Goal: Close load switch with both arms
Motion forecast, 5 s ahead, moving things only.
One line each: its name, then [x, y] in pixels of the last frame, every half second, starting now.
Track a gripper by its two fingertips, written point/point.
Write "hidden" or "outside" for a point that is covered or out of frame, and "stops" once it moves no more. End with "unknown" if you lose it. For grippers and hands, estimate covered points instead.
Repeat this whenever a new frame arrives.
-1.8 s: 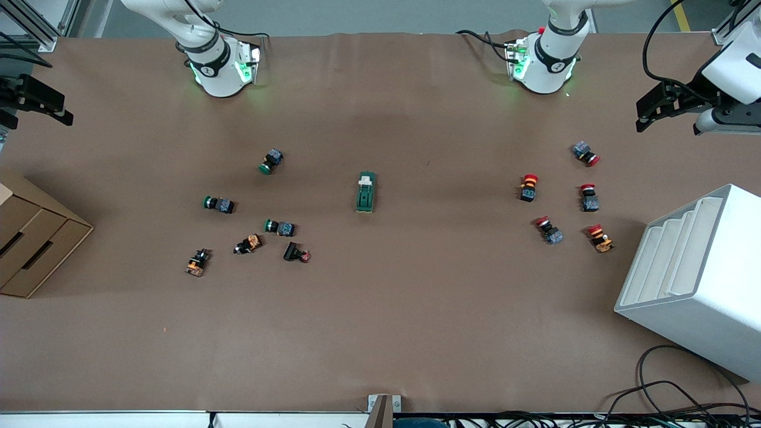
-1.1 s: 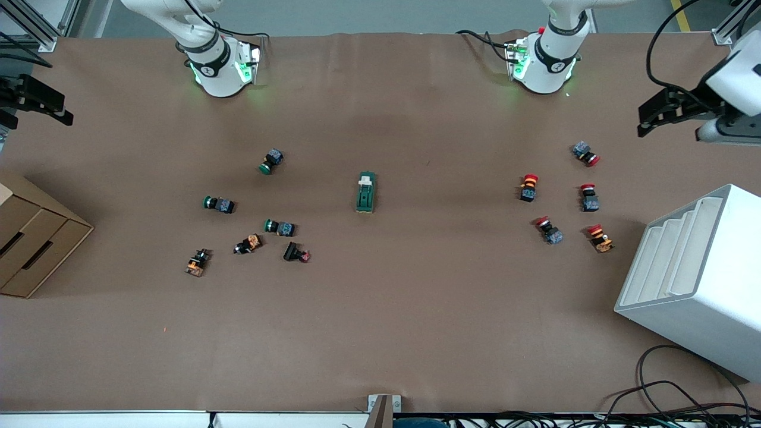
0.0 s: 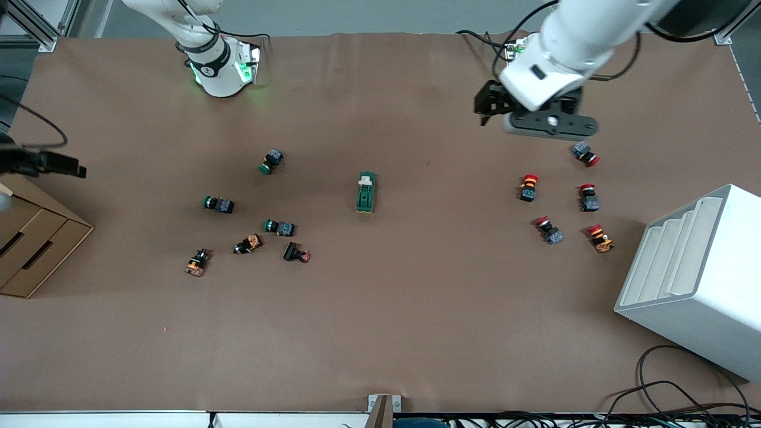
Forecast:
robot's left gripper: [482, 122]/[529, 127] [425, 126]/[469, 124] [394, 122]/[433, 112] [377, 124]/[411, 110] [361, 137]/[391, 125] [353, 152]/[383, 145] [352, 165]/[382, 163] stops
robot's right gripper: [40, 173]/[84, 174] [87, 188]/[123, 192] [165, 188]/[196, 202] [250, 191]/[278, 209] [291, 195]/[315, 214] [315, 200]/[337, 219] [335, 191]/[357, 208] [349, 181]/[370, 198] [357, 181]/[377, 197] stops

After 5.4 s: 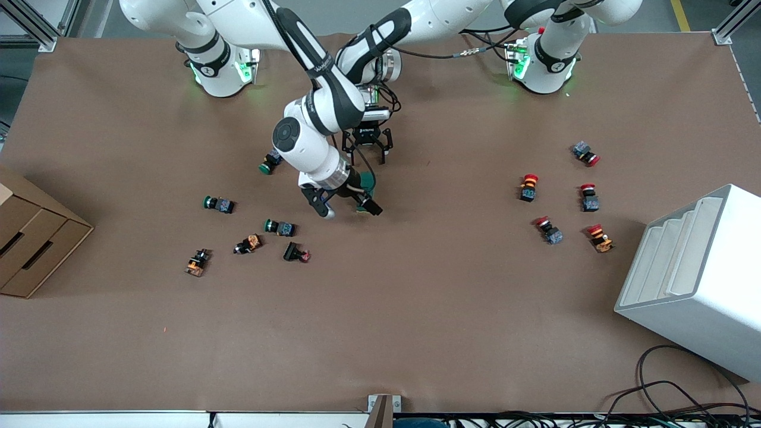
robot's right gripper: [361, 193]/[379, 211] [364, 200]/[381, 219] [365, 203]/[382, 221] [366, 206]/[383, 225] [361, 223]/[376, 243] [316, 235]/[339, 253] [215, 222]/[248, 231] [101, 200]/[142, 204] [25, 183]/[72, 188] [32, 184]/[80, 188] [31, 174]/[79, 177]

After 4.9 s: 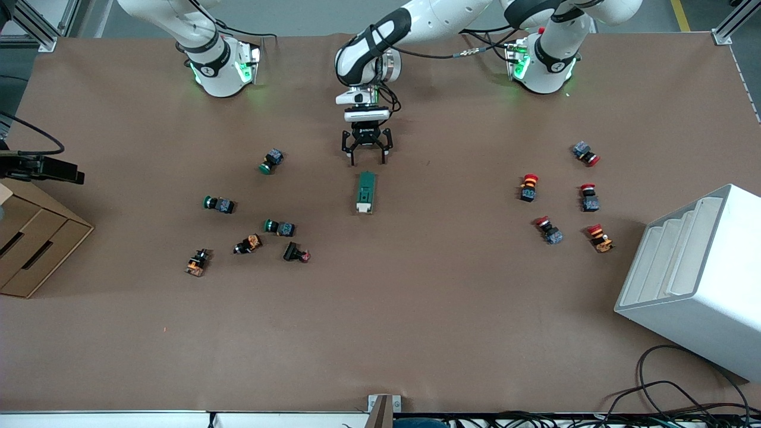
robot's left gripper: [354, 165]/[382, 163] [354, 165]/[382, 163] [354, 165]/[382, 163] [354, 165]/[382, 163] [354, 165]/[382, 163] [353, 165]/[381, 162] [352, 163]/[381, 158] [350, 154]/[383, 146] [368, 169]/[407, 161] [441, 189]/[486, 178] [557, 200]/[605, 189]
robot's right gripper: [32, 176]/[81, 178] [29, 167]/[76, 167] [33, 155]/[81, 156] [30, 147]/[80, 147] [24, 130]/[74, 131] [30, 127]/[79, 127] [32, 128]/[82, 128] [34, 128]/[83, 128] [27, 132]/[78, 132] stops

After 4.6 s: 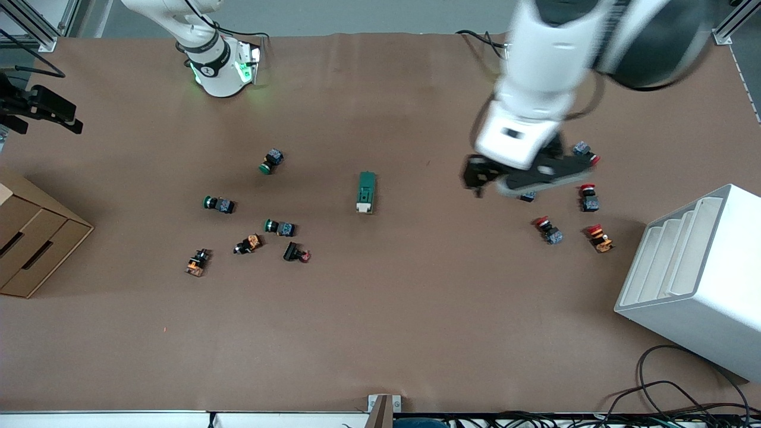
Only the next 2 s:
robot's left gripper: [477, 194]/[523, 182] [575, 197]/[624, 189] [621, 166]/[672, 161] [629, 127]/[678, 124] [616, 117]/[665, 116]

